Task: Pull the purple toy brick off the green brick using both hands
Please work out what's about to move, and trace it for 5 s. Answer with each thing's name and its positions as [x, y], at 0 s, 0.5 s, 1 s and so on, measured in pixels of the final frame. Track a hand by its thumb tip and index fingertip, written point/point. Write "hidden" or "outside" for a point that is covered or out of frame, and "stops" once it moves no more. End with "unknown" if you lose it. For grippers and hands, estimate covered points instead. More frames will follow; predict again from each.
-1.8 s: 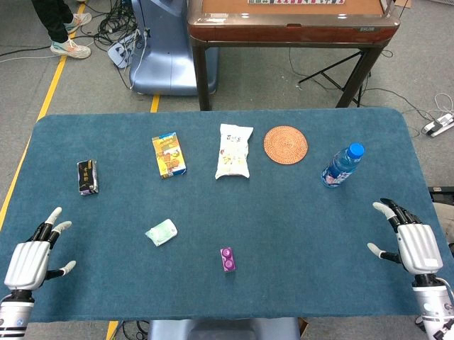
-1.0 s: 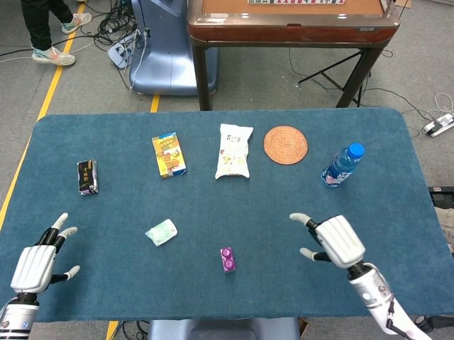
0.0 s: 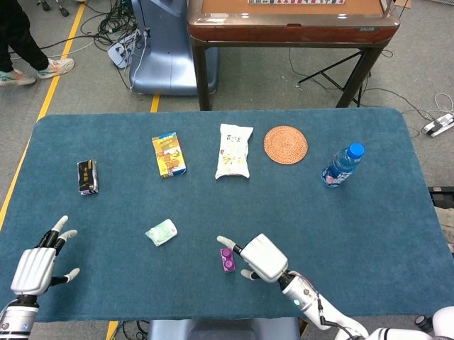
right hand: [241, 271]/[218, 238] [231, 274]/[206, 242] [230, 271]/[206, 237] [238, 260]/[216, 225] [243, 260]/[219, 224] [248, 258]/[223, 221] [245, 261]/[220, 225] [243, 264]/[221, 232] [242, 264]/[225, 239] [241, 264]/[223, 240] [240, 265]/[223, 243]

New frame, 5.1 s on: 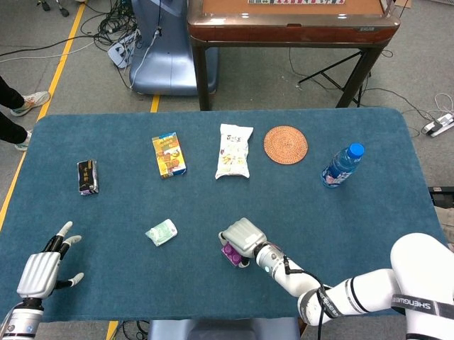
purple toy brick: [232, 254] [231, 247] [235, 221] [231, 202] [220, 193] [206, 193] [205, 192] [200, 194] [198, 196] [197, 200] [196, 202]
green toy brick: hidden [229, 249] [229, 223] [222, 204] [209, 195] [195, 195] [194, 195] [189, 197] [187, 199] [187, 203] [188, 205]
left hand: [83, 274]/[72, 222] [87, 266]/[75, 214] [124, 240]/[120, 195] [161, 222]/[159, 177] [184, 217]/[178, 166] [187, 215]/[177, 165] [192, 218]/[184, 168] [192, 218]/[187, 176] [193, 217]/[189, 179] [194, 218]/[191, 187] [196, 219]/[191, 190]
right hand: [240, 265]/[223, 243] [239, 259]/[223, 236] [242, 235]/[230, 206] [236, 218]/[226, 186] [223, 208]/[214, 176] [209, 208]/[202, 176] [206, 208]/[201, 176] [201, 209]/[198, 179] [198, 211]/[196, 181] [197, 215]/[195, 185] [197, 216]/[194, 187]

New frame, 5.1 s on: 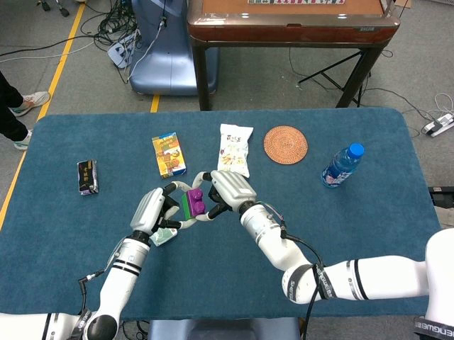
purple toy brick: [196, 202] [195, 203] [195, 203] [195, 202] [195, 202] [204, 200] [224, 197] [237, 201] [246, 190] stops
green toy brick: [189, 205] [194, 206] [195, 207] [195, 209] [196, 212] [197, 214] [198, 218] [206, 220] [224, 186] stops
left hand: [196, 220]/[192, 190] [196, 220]/[192, 191] [198, 221]/[192, 190] [199, 222]/[190, 189] [199, 224]/[189, 189] [199, 228]/[191, 193] [199, 232]/[196, 201] [199, 236]/[201, 192] [186, 232]/[184, 182] [126, 226]/[116, 179] [65, 251]/[41, 195]
right hand: [196, 217]/[194, 187] [196, 217]/[194, 188] [196, 217]/[194, 188] [196, 217]/[193, 187] [196, 217]/[193, 187] [205, 215]/[201, 185] [226, 212]/[223, 183] [240, 213]/[233, 174] [252, 213]/[245, 165] [296, 216]/[290, 178] [347, 235]/[347, 198]

